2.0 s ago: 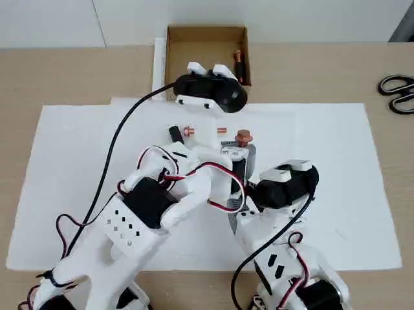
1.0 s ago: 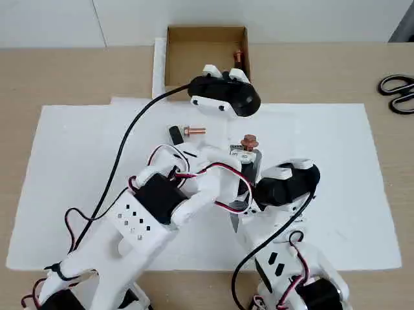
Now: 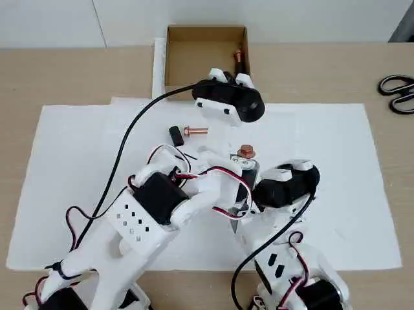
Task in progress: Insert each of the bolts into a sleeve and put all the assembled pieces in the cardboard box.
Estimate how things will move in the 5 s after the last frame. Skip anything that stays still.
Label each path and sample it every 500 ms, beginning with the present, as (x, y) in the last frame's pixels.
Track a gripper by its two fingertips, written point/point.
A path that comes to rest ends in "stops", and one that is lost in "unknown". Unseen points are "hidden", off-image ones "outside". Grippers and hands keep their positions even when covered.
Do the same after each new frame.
copper bolt: (245, 170) (246, 175) (244, 174) (244, 176) (243, 182) (242, 188) (247, 171) (256, 140) (228, 71) (234, 68) (233, 64)
black sleeve: hidden hidden (243, 191) (243, 191) (243, 191) (243, 191) (248, 173) (256, 141) hidden hidden hidden
left gripper: (251, 161)/(240, 158) (253, 168)/(242, 164) (252, 165)/(239, 162) (253, 168)/(239, 165) (246, 167)/(227, 164) (237, 165)/(213, 162) (203, 156)/(180, 155) (151, 141)/(134, 143) (151, 140)/(133, 143) (152, 150)/(124, 166) (153, 153)/(122, 172)
right gripper: (236, 190)/(252, 189) (237, 190)/(252, 190) (235, 189)/(251, 189) (235, 190)/(251, 189) (235, 189)/(250, 189) (234, 188)/(250, 188) (238, 169)/(255, 168) (246, 137)/(263, 137) (221, 74)/(236, 72) (227, 70)/(241, 69) (226, 67)/(240, 65)

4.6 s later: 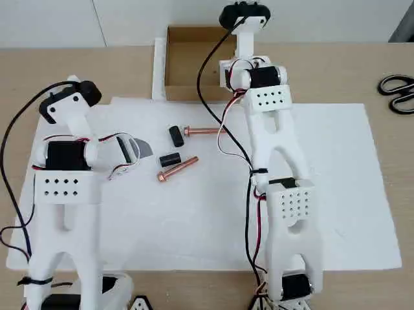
copper bolt: (235, 67) (232, 63) (226, 58) (221, 56) (219, 67) (205, 71) hidden (221, 74) stops
black sleeve: hidden hidden hidden hidden hidden (201, 76) hidden (219, 79) stops
left gripper: (153, 153)/(122, 172) (153, 153)/(122, 172) (153, 153)/(122, 172) (153, 153)/(122, 173) (153, 158)/(123, 176) (153, 158)/(123, 176) (153, 158)/(123, 176) (166, 162)/(135, 178) (149, 152)/(120, 173) (124, 148)/(100, 172) (95, 152)/(79, 179)
right gripper: (228, 69)/(243, 68) (225, 66)/(239, 64) (220, 62)/(234, 60) (215, 60)/(229, 58) (212, 64)/(236, 61) (211, 58)/(240, 54) (205, 67)/(236, 64) (208, 112)/(237, 104) (204, 143)/(231, 133) (194, 161)/(219, 150) (177, 168)/(202, 155)

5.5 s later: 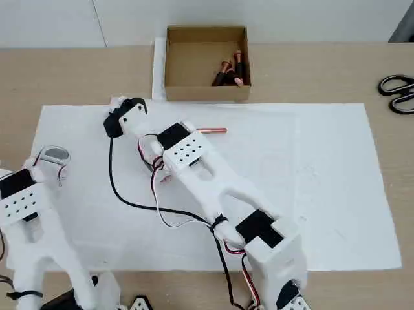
black sleeve: hidden hidden hidden (170, 160) (170, 160) hidden hidden hidden hidden (219, 150) (222, 156)
right gripper: (162, 174)/(186, 160) (160, 169)/(184, 157) (161, 168)/(186, 155) (162, 168)/(186, 153) (161, 169)/(185, 153) (159, 173)/(184, 153) (160, 172)/(182, 156) (164, 168)/(181, 158) (182, 156)/(198, 150) (209, 156)/(226, 150) (213, 161)/(230, 155)

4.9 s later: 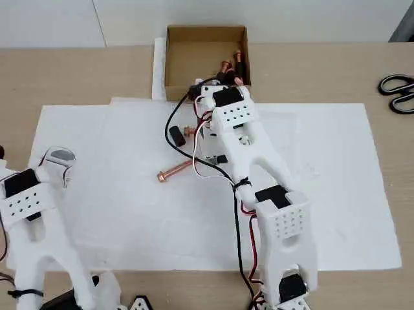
black sleeve: (221, 155) (227, 161) hidden hidden hidden hidden hidden hidden (237, 170) stops
left gripper: (74, 158)/(64, 187) (74, 158)/(64, 187) (74, 158)/(64, 187) (74, 158)/(64, 187) (74, 158)/(64, 187) (74, 158)/(64, 187) (74, 158)/(65, 187) (78, 158)/(67, 187) (82, 157)/(70, 186) stops
right gripper: (212, 161)/(228, 154) (219, 164)/(234, 159) (220, 166)/(235, 159) (222, 168)/(235, 160) (224, 169)/(236, 160) (225, 169)/(237, 161) (225, 170)/(238, 163) (227, 172)/(241, 165) (229, 174)/(243, 167) stops

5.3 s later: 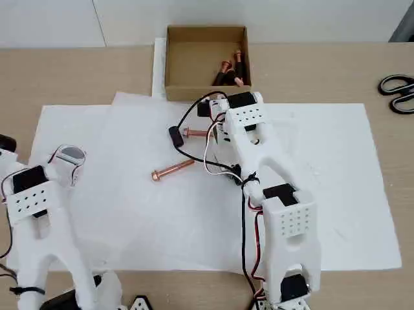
black sleeve: (236, 172) (260, 160) (298, 157) (315, 160) (313, 160) (312, 160) stops
copper bolt: (173, 169) (173, 169) (173, 169) (173, 169) (173, 169) (173, 169) (173, 169) (173, 170) (174, 173) (173, 178) (172, 180)
left gripper: (83, 157)/(71, 186) (137, 146)/(112, 173) (186, 136)/(152, 158) (195, 143)/(161, 166) (194, 156)/(158, 182) (191, 163)/(158, 190) (186, 164)/(161, 193) (182, 166)/(162, 194) (174, 170)/(162, 192) (170, 169)/(156, 181) (172, 167)/(151, 177)
right gripper: (229, 174)/(243, 168) (252, 160)/(267, 157) (290, 155)/(305, 156) (307, 156)/(322, 158) (306, 156)/(321, 159) (304, 156)/(319, 159) stops

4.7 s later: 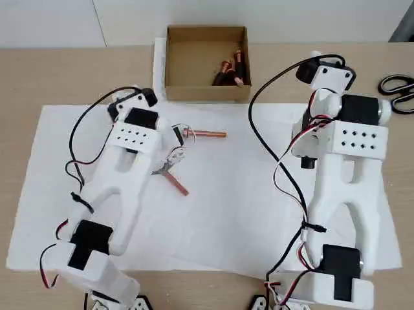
copper bolt: (172, 180) (172, 180) (172, 179) (172, 178) (171, 176) (177, 180) (159, 180) (152, 180) stops
copper bolt: (204, 134) (204, 134) (204, 134) (204, 132) (199, 135) (198, 136) stops
white paper sheet: (193, 184) (193, 184) (193, 184) (193, 182) (187, 185) (186, 187) (186, 187) (186, 187) (186, 187) (186, 187) (182, 188)
left gripper: (169, 167)/(153, 174) (173, 167)/(149, 180) (176, 168)/(147, 185) (175, 169)/(153, 185) (168, 168)/(159, 175) (174, 170)/(166, 174) (164, 174)/(155, 173) (162, 174)/(150, 170) (165, 171)/(150, 167) (166, 173)/(149, 168) (160, 172)/(150, 169)

